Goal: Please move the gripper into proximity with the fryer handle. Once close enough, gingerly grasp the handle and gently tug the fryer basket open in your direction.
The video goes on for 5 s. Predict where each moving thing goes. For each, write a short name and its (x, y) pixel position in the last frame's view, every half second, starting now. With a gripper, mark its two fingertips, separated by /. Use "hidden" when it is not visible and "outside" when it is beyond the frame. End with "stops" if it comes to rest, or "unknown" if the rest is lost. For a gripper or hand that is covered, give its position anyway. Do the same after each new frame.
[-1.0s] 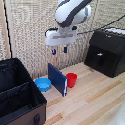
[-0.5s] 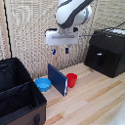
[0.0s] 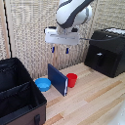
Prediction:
gripper: (67, 52)/(55, 51) (68, 52)/(56, 50) (71, 52)/(60, 50) (74, 53)/(64, 51) (77, 55)/(68, 52) (84, 56)/(75, 53) (89, 57)/(81, 54) (94, 60)/(86, 56) (97, 62)/(89, 59) (98, 63)/(90, 59) (99, 61)/(92, 58)

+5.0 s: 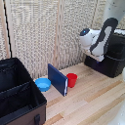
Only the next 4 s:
black air fryer basket: (107, 58) (107, 58) (107, 58) (107, 58) (106, 59) (104, 60) (100, 62) (96, 65) (95, 66)
gripper: (99, 61)/(92, 58) (105, 59)/(97, 56) (104, 61)/(97, 58) (101, 60)/(97, 59) (100, 61)/(96, 60) (97, 63)/(93, 61) (93, 66)/(89, 65) (86, 69)/(82, 68) (89, 68)/(82, 64)

